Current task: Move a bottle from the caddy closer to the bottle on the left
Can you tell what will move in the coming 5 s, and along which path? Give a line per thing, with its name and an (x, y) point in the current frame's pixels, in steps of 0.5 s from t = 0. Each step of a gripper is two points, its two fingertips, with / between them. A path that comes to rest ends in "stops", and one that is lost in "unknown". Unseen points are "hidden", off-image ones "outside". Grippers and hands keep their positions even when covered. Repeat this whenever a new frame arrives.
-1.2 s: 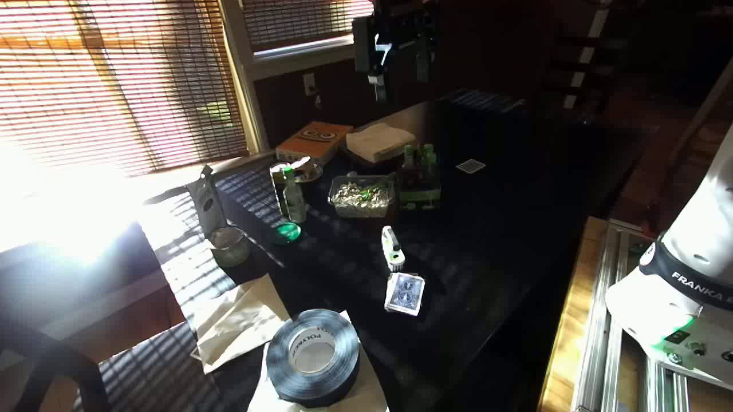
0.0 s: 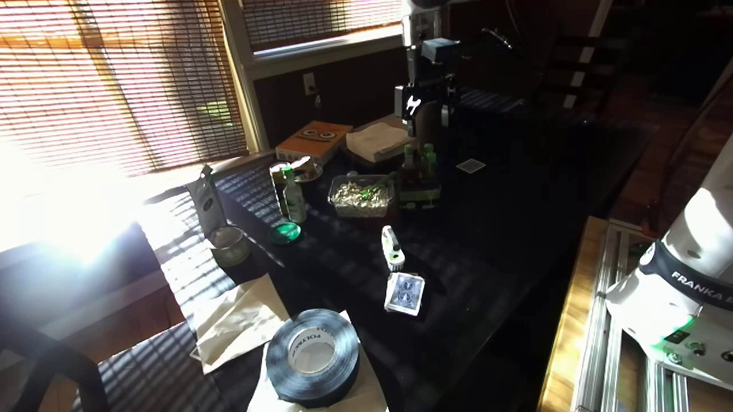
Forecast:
gripper: (445, 125)/(414, 135) (457, 137)/(432, 137) (442, 127)/(419, 127) (431, 115)/(419, 119) (446, 137)/(444, 147) (446, 138)/(444, 150) (439, 148)/(438, 164) (432, 152)/(431, 164) (433, 160)/(433, 168) (429, 161)/(429, 167) (429, 154)/(428, 159)

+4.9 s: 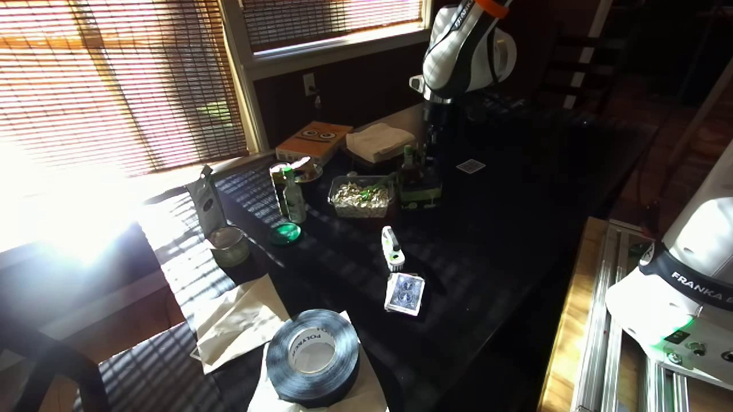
small pale green bottle with green cap: (429, 168) (423, 144) (408, 118) (385, 115) (367, 131) (333, 152) (320, 166) (315, 180) (312, 188) stops
gripper: (430, 159)/(429, 165) (422, 122)/(421, 126) (410, 86)/(410, 89) (377, 81)/(378, 84) (363, 99)/(365, 101) (333, 117)/(335, 120) (313, 138)/(317, 144) (309, 152)/(312, 158) (307, 162)/(310, 168) stops

